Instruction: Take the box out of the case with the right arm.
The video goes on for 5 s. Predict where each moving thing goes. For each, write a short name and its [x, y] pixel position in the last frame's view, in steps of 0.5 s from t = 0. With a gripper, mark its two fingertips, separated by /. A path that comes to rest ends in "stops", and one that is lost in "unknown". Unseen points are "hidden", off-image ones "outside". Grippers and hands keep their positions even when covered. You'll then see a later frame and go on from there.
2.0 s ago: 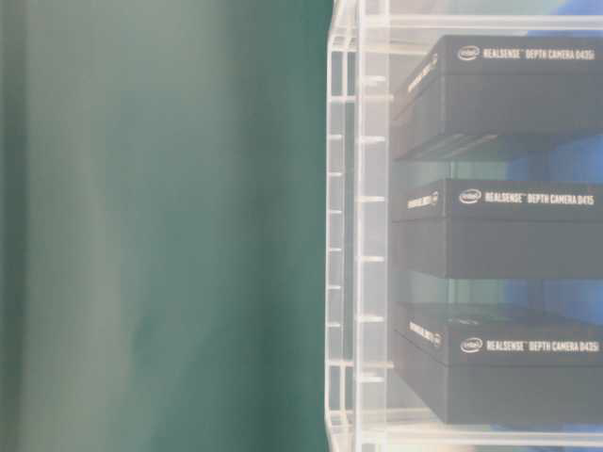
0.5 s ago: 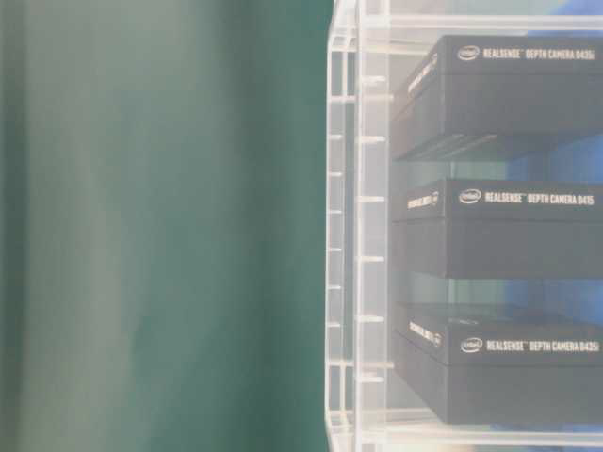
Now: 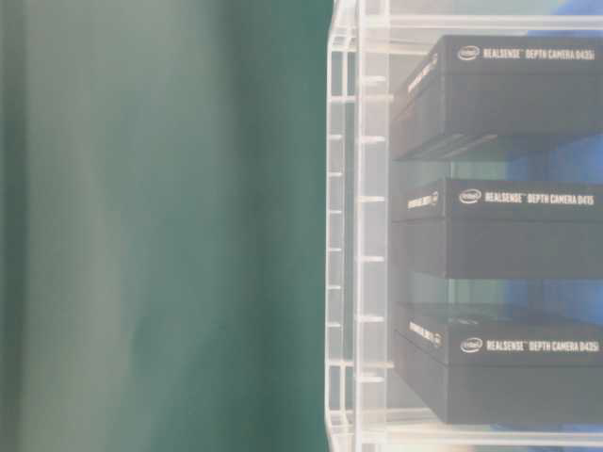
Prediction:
robot's right gripper: outside outside outside outside outside outside outside outside [233, 9]/outside [249, 235]/[260, 125] [260, 296]/[273, 183]

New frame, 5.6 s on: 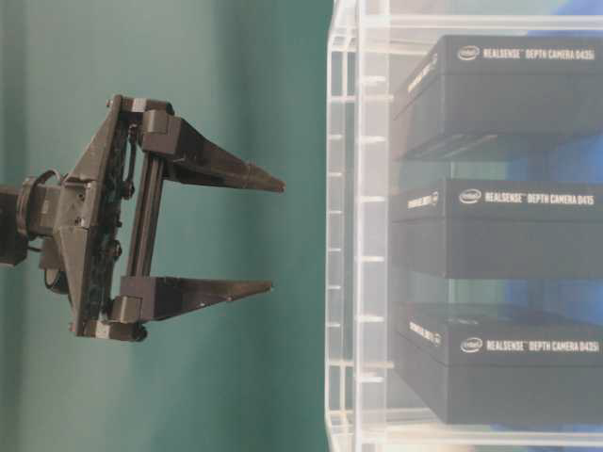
black RealSense D415 box: [503, 228] [503, 228] [503, 228] [503, 228] [503, 228] [503, 229] [503, 230] [469, 229] [385, 223] [241, 221] [183, 207]
robot's right gripper: [261, 293]/[273, 180] [261, 293]/[273, 180] [261, 293]/[273, 180] [286, 294]/[294, 181] [382, 285]/[387, 176] [452, 297]/[456, 186] [458, 284]/[462, 199] [457, 271]/[459, 190] [345, 268]/[345, 186] [209, 261]/[211, 180] [161, 253]/[164, 171]

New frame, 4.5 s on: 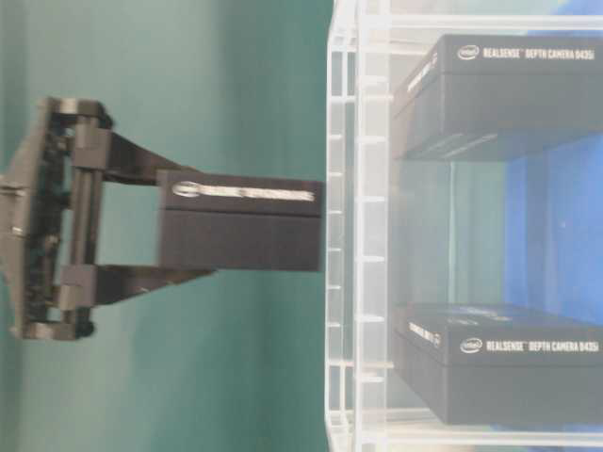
black RealSense D415 box: [240, 221] [183, 207] [188, 207] [187, 207] [187, 207] [185, 204] [161, 172] [122, 121] [131, 97] [315, 130] [529, 173]
robot's right gripper: [209, 261]/[211, 180] [161, 253]/[164, 171] [160, 253]/[164, 171] [160, 254]/[163, 171] [160, 253]/[163, 171] [160, 249]/[162, 167] [139, 260]/[141, 162] [80, 235]/[83, 93] [62, 224]/[67, 69] [231, 300]/[236, 140] [533, 303]/[534, 121]

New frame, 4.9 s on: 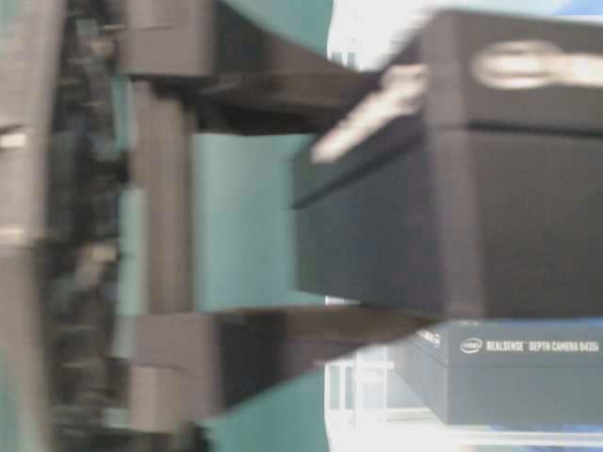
black RealSense D415 box: [518, 171] [555, 177] [591, 182] [601, 193] stops
robot's right gripper: [430, 295]/[429, 122] outside outside outside outside [336, 282]/[333, 76] [319, 182]/outside outside outside outside outside

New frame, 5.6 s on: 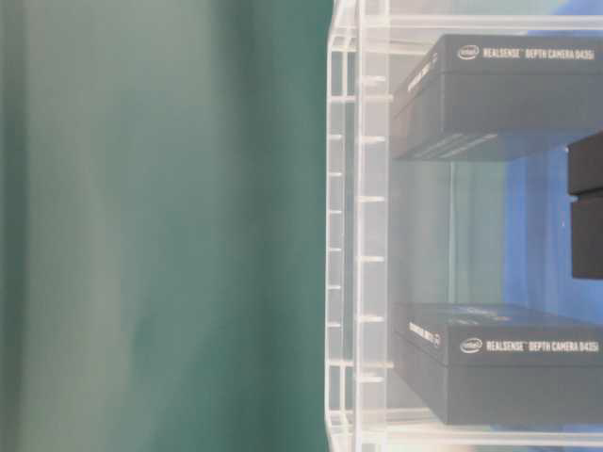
robot's right gripper: outside outside [271, 230]/[288, 127] [288, 372]/[312, 264] [312, 420]/[344, 307] [314, 417]/[345, 304] [315, 416]/[346, 303] [315, 415]/[345, 303] [314, 413]/[344, 301] [349, 409]/[373, 300] [410, 408]/[426, 300]

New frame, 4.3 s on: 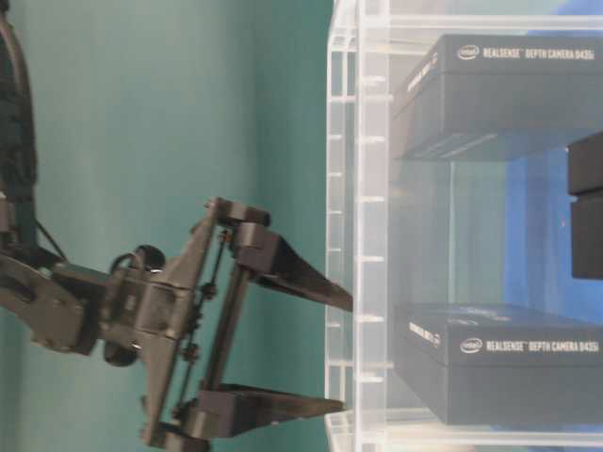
black RealSense D435i box: [503, 362] [503, 363] [503, 363] [503, 363] [502, 361] [439, 361] [306, 358] [234, 357] [226, 358] stops
robot's right gripper: [325, 413]/[354, 301] [383, 404]/[401, 296] [437, 414]/[451, 305] [439, 417]/[455, 308] [444, 400]/[457, 313] [403, 395]/[413, 310] [248, 385]/[261, 299] [168, 386]/[188, 300] stops

